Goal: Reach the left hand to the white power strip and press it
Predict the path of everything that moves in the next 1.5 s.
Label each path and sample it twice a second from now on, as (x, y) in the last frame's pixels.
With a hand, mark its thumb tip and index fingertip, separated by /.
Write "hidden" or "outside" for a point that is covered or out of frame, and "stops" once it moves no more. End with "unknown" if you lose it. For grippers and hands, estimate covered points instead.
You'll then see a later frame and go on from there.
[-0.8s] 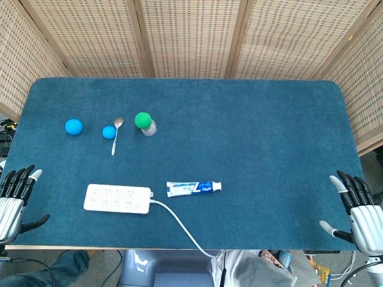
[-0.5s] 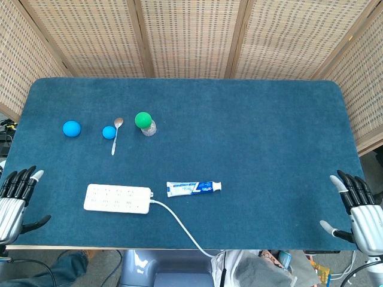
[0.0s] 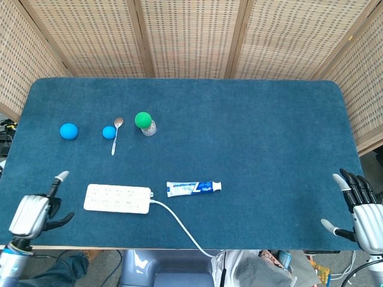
left robot hand: (74, 213)/(68, 172) (103, 210)/(117, 191) (119, 212)/(132, 199) (124, 212)/(136, 200)

